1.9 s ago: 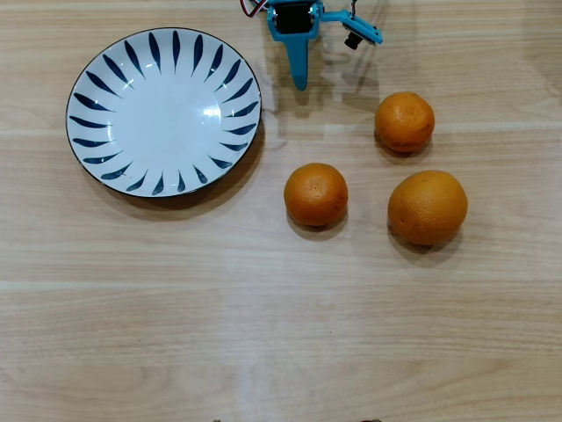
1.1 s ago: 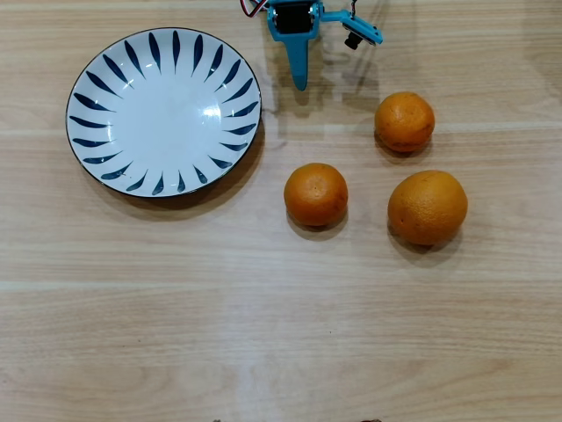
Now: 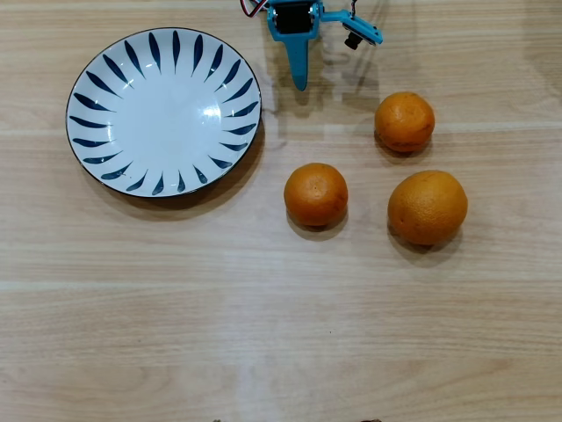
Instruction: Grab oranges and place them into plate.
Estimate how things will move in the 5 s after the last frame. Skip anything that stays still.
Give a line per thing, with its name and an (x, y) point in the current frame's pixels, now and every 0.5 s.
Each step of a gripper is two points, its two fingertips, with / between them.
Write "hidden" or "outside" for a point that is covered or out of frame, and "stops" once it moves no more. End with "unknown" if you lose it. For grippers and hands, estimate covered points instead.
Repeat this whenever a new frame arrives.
gripper: (300, 93)/(300, 94) (297, 94)/(297, 94) (296, 82)/(296, 82) (328, 93)/(328, 93) (341, 126)/(341, 127) (322, 126)/(305, 134) (321, 123)/(270, 145) (349, 133)/(285, 170) (348, 179)/(296, 209) (340, 197)/(295, 221) (339, 198)/(306, 216)

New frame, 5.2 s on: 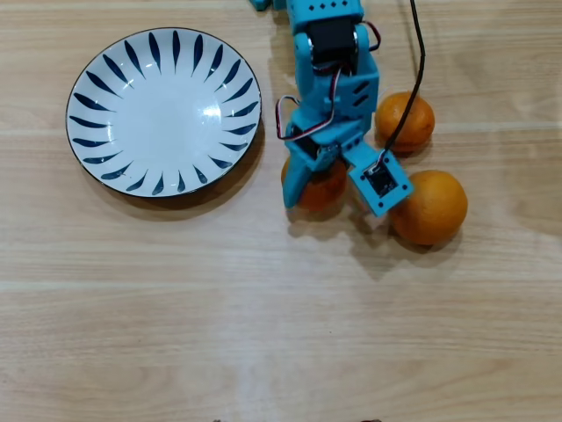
small smooth orange: (313, 178) (234, 84) (190, 74) (198, 78) (206, 83) stops
small blemished orange: (405, 121) (405, 121) (405, 121) (405, 121) (405, 121) (405, 121) (405, 121) (405, 122) (406, 124) (397, 117) (321, 96)
gripper: (338, 185)/(303, 203) (265, 98)/(222, 108) (215, 86)/(175, 90) (220, 84)/(159, 91) (300, 40)/(268, 49) (401, 43)/(374, 57) (443, 79)/(391, 109) (434, 112)/(381, 136) (422, 123)/(384, 139) (426, 119)/(389, 134) (353, 93)/(313, 108)

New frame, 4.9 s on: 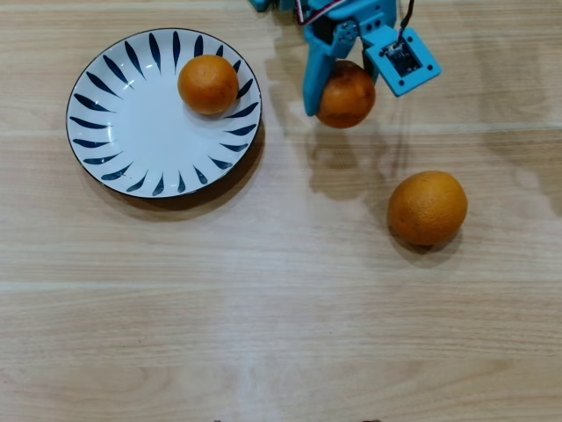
small blemished orange: (342, 94) (234, 103) (165, 117) (155, 137) stops
large orange: (428, 207) (428, 207) (428, 207) (428, 207) (428, 207) (428, 207) (428, 208) (429, 209) (430, 211) (429, 210) (426, 194)
gripper: (370, 97)/(331, 113) (267, 92)/(225, 100) (177, 126)/(133, 130) (186, 127)/(132, 132) (319, 72)/(287, 82) (437, 124)/(379, 150) (463, 155)/(382, 182) (462, 177)/(384, 197) (471, 191)/(397, 209) (472, 200)/(419, 212) (453, 174)/(404, 184)

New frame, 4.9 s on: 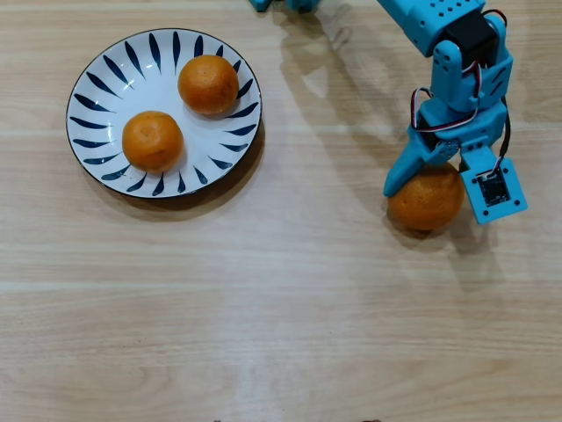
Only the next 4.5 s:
large orange: (426, 194) (425, 194) (317, 133) (210, 71) (140, 49) (139, 69) (130, 72) (125, 71) stops
gripper: (453, 175)/(403, 185) (452, 174)/(405, 184) (428, 126)/(377, 139) (263, 42)/(208, 48) (172, 47)/(124, 45) (167, 62)/(101, 59) (197, 59)/(141, 65) (286, 51)/(285, 53) (302, 82)/(302, 82) (304, 83)/(304, 83)

